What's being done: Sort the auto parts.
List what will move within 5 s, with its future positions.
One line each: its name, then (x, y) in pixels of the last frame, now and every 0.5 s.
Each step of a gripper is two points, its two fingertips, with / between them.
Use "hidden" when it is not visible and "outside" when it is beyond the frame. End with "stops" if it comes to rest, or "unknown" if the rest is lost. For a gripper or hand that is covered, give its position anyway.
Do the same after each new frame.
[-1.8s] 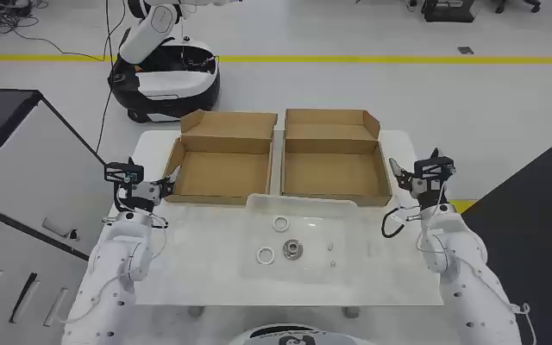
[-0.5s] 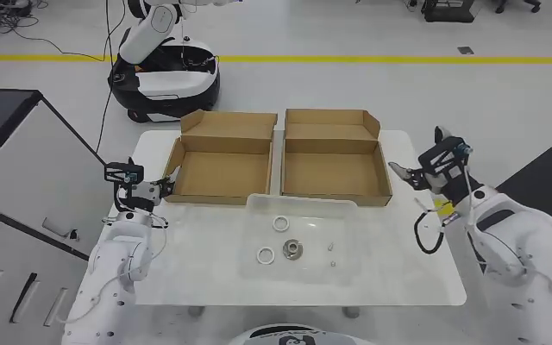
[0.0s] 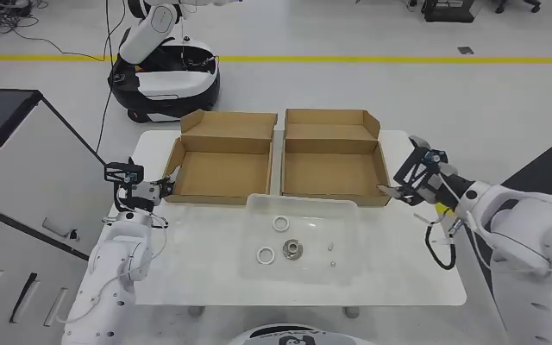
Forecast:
robot's right gripper: (374, 193)/(413, 138) (358, 209)/(386, 148) (348, 235)/(364, 170) (350, 248)/(356, 184) (347, 254)/(347, 192) (340, 257)/(337, 198) (334, 258)/(332, 203) (334, 266)/(331, 212) (334, 268)/(332, 215) stops

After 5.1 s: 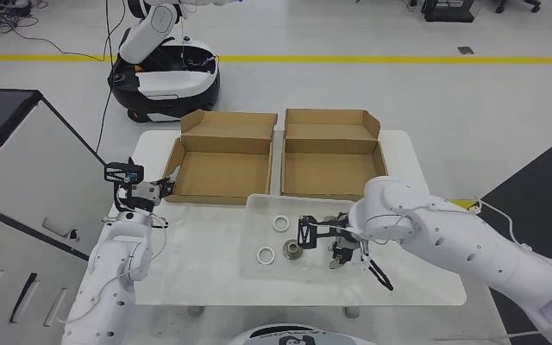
small silver bolt: (330, 247) (330, 247) hidden hidden hidden (330, 250) (330, 251) (330, 250) (334, 245) (340, 237) (346, 229)
robot's right gripper: (334, 272)/(332, 219) (338, 279)/(334, 225) (334, 269)/(331, 229) (332, 262)/(330, 234) (334, 260)/(333, 236) (334, 259)/(334, 240) (333, 250)/(333, 249) (335, 247)/(335, 246) (334, 241)/(334, 241) (345, 225)/(345, 224) (350, 226)/(350, 226)

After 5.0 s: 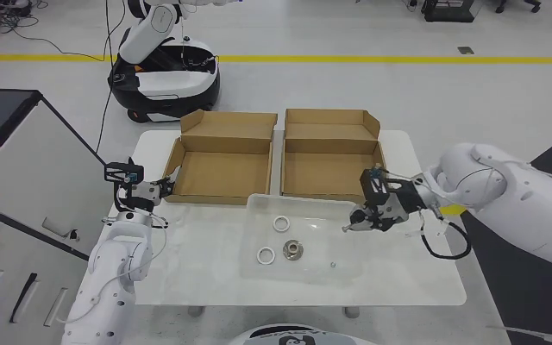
small silver bolt: (346, 229) (337, 232) (333, 231) (335, 225) (342, 215) (348, 205) (353, 200) (358, 198) (373, 191) (409, 173) (401, 172)
robot's right gripper: (350, 226)/(350, 226) (338, 230)/(338, 230) (337, 231)/(337, 230) (345, 210)/(345, 209) (349, 201)/(349, 201) (353, 202)/(352, 201) (353, 202)/(352, 201) (353, 202)/(352, 201) (375, 190)/(374, 189) (408, 174)/(407, 173) (399, 174)/(398, 173)

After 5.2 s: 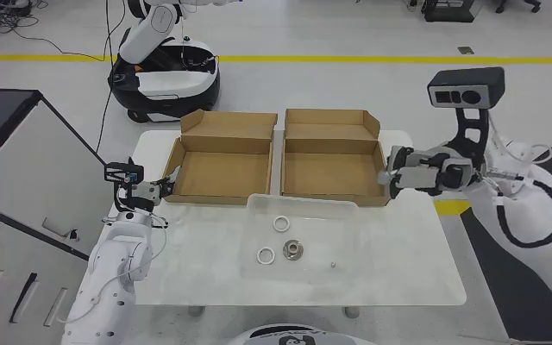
small silver bolt: (386, 178) (430, 175) (446, 175) (389, 186) (406, 192) (438, 191) (449, 186) (449, 186) (441, 184) (401, 171) (364, 159)
robot's right gripper: (387, 179)/(386, 179) (427, 178)/(425, 177) (442, 178)/(440, 177) (383, 186)/(382, 186) (402, 192)/(401, 192) (440, 192)/(438, 192) (441, 189)/(439, 189) (441, 189)/(439, 189) (441, 189)/(439, 189) (421, 182)/(419, 182) (361, 158)/(360, 158)

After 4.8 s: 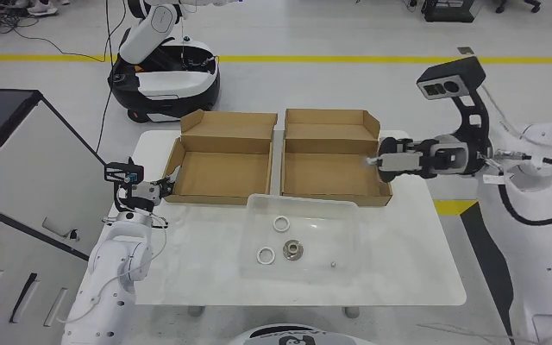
small silver bolt: (371, 161) (354, 155) (347, 148) (351, 146) (356, 145) (359, 145) (358, 156) (358, 166) (357, 169) (356, 172) (356, 173)
robot's right gripper: (372, 165)/(371, 165) (361, 156)/(361, 156) (350, 147)/(350, 147) (346, 149)/(347, 148) (361, 138)/(361, 138) (364, 144)/(364, 144) (361, 154)/(361, 154) (356, 164)/(356, 164) (358, 168)/(359, 168) (358, 173)/(359, 173) (349, 179)/(366, 169)

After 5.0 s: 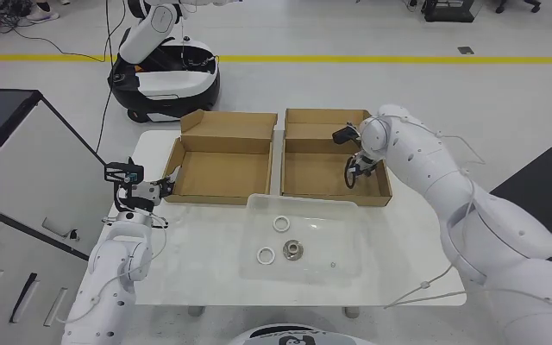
robot's right gripper: (349, 179)/(366, 169) (339, 170)/(373, 148) (343, 163)/(376, 137) (342, 175)/(373, 139) (340, 202)/(363, 153) (339, 231)/(354, 175) (338, 240)/(351, 182) (342, 257)/(346, 198) (348, 272)/(342, 213) (342, 271)/(338, 217) (339, 270)/(337, 230)

